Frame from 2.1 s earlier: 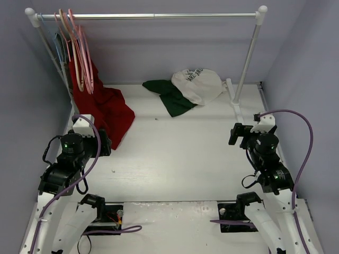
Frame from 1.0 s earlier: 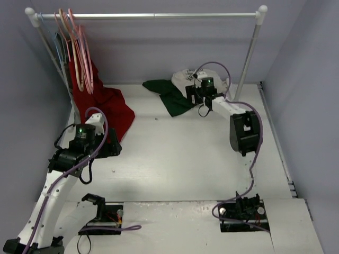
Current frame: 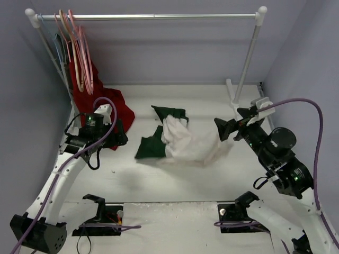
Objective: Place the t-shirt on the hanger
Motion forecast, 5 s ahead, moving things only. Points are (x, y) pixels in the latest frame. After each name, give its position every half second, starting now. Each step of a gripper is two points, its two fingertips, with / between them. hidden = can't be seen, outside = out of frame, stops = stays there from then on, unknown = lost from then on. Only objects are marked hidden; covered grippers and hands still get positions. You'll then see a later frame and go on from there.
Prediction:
white t-shirt with green sleeves: (176, 141) (181, 163) (182, 164) (180, 152) (171, 120) (167, 127) (167, 131) stops
robot's left gripper: (113, 140)/(126, 138) (139, 148)/(150, 147) (141, 153)/(152, 151) (142, 148)/(142, 148) (118, 111)/(118, 111) (116, 158)/(126, 157) (132, 156)/(141, 156) (131, 156)/(140, 156) (134, 160)/(140, 161) (135, 159)/(135, 159) (134, 155)/(134, 155)
robot's right gripper: (214, 117)/(234, 108) (196, 132)/(209, 127) (169, 127)/(182, 121) (173, 120)/(173, 119) (210, 82)/(211, 82) (205, 134)/(220, 131) (183, 136)/(191, 131) (171, 138)/(179, 131) (171, 142)/(174, 138) (173, 138)/(177, 134) (175, 141)/(179, 135)

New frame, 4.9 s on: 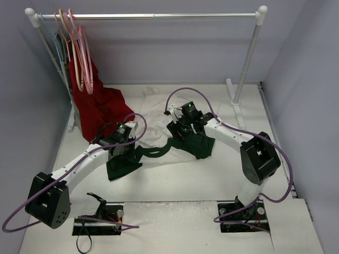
white t-shirt with green sleeves: (166, 132) (166, 132) (171, 117) (179, 93) (177, 103) (172, 121) (170, 131) (170, 136) stops
robot's left gripper: (134, 155)/(134, 155) (133, 156)/(133, 156) (132, 135)/(132, 135) (109, 55)/(109, 55) (132, 78)/(132, 78) (138, 84)/(138, 84) (148, 139)/(148, 139) (138, 121)/(148, 121) (105, 70)/(118, 69) (85, 61)/(98, 60) (86, 67)/(91, 67)
robot's right gripper: (174, 139)/(179, 133) (176, 141)/(178, 139) (182, 123)/(182, 123) (223, 47)/(223, 47) (201, 92)/(201, 92) (201, 91)/(202, 91) (203, 137)/(208, 134) (192, 136)/(203, 130) (187, 129)/(199, 123) stops

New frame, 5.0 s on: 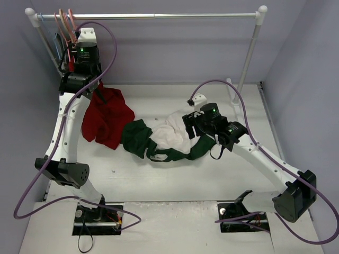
white t-shirt with green sleeves: (169, 138) (169, 138) (169, 138) (169, 138) (169, 138) (169, 138) (169, 138) (169, 138) (172, 134) stops
pink plastic hanger: (84, 56) (84, 56) (86, 53) (91, 50) (102, 63) (118, 80) (132, 118) (135, 133) (138, 135) (143, 139) (145, 141)
robot's left gripper: (86, 67)/(91, 67) (87, 68)/(90, 68) (89, 67)/(90, 67) (91, 62)/(92, 62) (96, 76)/(97, 76) (106, 89)/(107, 89) (123, 135)/(123, 135) (120, 142)/(120, 142) (120, 143)/(121, 144) (126, 147)/(127, 147) (127, 148)/(127, 148)
robot's right gripper: (187, 130)/(199, 123) (188, 129)/(199, 123) (187, 129)/(199, 122) (187, 129)/(199, 122) (187, 129)/(199, 122) (186, 129)/(197, 122) (177, 144)/(186, 140) (169, 153)/(176, 149) (179, 144)/(180, 143) (186, 138)/(190, 136) (191, 147)/(200, 143)

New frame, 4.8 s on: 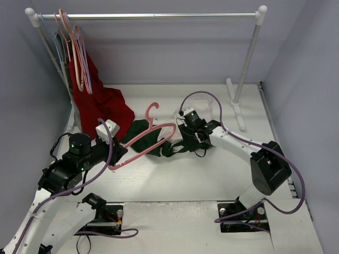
white t-shirt with green sleeves: (174, 132) (174, 132) (174, 132) (174, 132) (174, 131) (174, 131) (174, 130) (175, 127) (176, 123) (176, 119) (178, 118)
pink plastic hanger: (145, 141) (146, 141) (146, 141) (148, 142) (152, 144) (156, 148) (159, 146) (164, 130) (168, 114) (173, 101) (179, 102)
robot's left gripper: (127, 148)/(128, 148) (127, 147)/(127, 148) (127, 148)/(128, 148) (128, 148)/(129, 149) (130, 151)/(131, 151) (134, 154)/(135, 155) (138, 154)/(138, 155) (143, 145)/(144, 146) (143, 125)/(143, 126) (149, 115)/(150, 115) (159, 117)/(160, 118)
robot's right gripper: (188, 142)/(195, 139) (193, 146)/(204, 143) (188, 143)/(196, 142) (190, 148)/(196, 147) (199, 143)/(200, 143) (198, 141)/(198, 141) (196, 137)/(197, 137) (197, 120)/(197, 120) (186, 96)/(186, 95) (180, 87)/(180, 87) (177, 97)/(181, 95)

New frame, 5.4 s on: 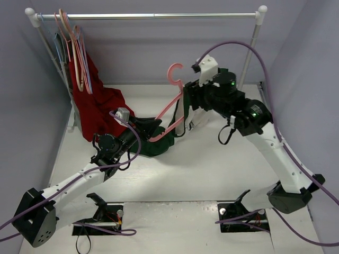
white t-shirt with green sleeves: (180, 116) (181, 117) (180, 121) (180, 122) (176, 126) (178, 127) (180, 128) (180, 127) (181, 127) (181, 127) (181, 124)
pink plastic hanger: (181, 102) (181, 103) (182, 106) (184, 107) (182, 106) (185, 104) (186, 100) (187, 99) stops
robot's left gripper: (160, 118)/(160, 118) (159, 120)/(160, 120) (160, 121)/(161, 121) (162, 121)/(162, 122) (158, 119)/(158, 119) (140, 95)/(154, 101) (109, 77)/(127, 78) (131, 100)/(146, 97) (163, 118)/(176, 116) (173, 123)/(181, 122) (157, 118)/(164, 116)
robot's right gripper: (190, 95)/(204, 87) (209, 92)/(223, 81) (193, 96)/(203, 81) (190, 102)/(198, 87) (193, 98)/(194, 96) (200, 103)/(202, 100) (201, 106)/(202, 104) (197, 107)/(199, 105) (197, 107)/(198, 105) (198, 106)/(199, 105) (202, 107)/(203, 106)

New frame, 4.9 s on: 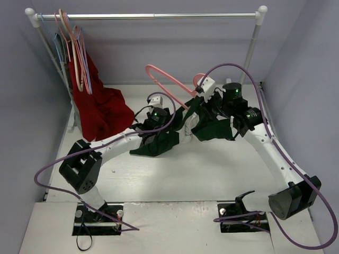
white t-shirt with green sleeves: (182, 127) (178, 114) (181, 109) (179, 111) (176, 111) (178, 112) (180, 113) (181, 114) (181, 116) (181, 120) (181, 124)
pink plastic hanger: (189, 98) (189, 98) (189, 97) (183, 100) (178, 102) (179, 101) (180, 101) (181, 102) (181, 105) (180, 109) (179, 113)
robot's left gripper: (164, 123)/(171, 121) (139, 86)/(147, 84) (133, 76)/(141, 75) (133, 72)/(135, 72) (139, 74)/(140, 74) (141, 75)/(141, 75) (150, 75)/(151, 75) (157, 88)/(160, 89) (137, 72)/(144, 77) (146, 93)/(150, 101) (147, 99)/(150, 107)
robot's right gripper: (200, 107)/(202, 106) (202, 106)/(203, 105) (202, 105)/(203, 104) (198, 111)/(199, 109) (193, 112)/(194, 111) (193, 104)/(194, 102) (193, 106)/(194, 104) (194, 101)/(195, 99) (196, 106)/(196, 104) (193, 114)/(194, 113) (193, 116)/(193, 115)

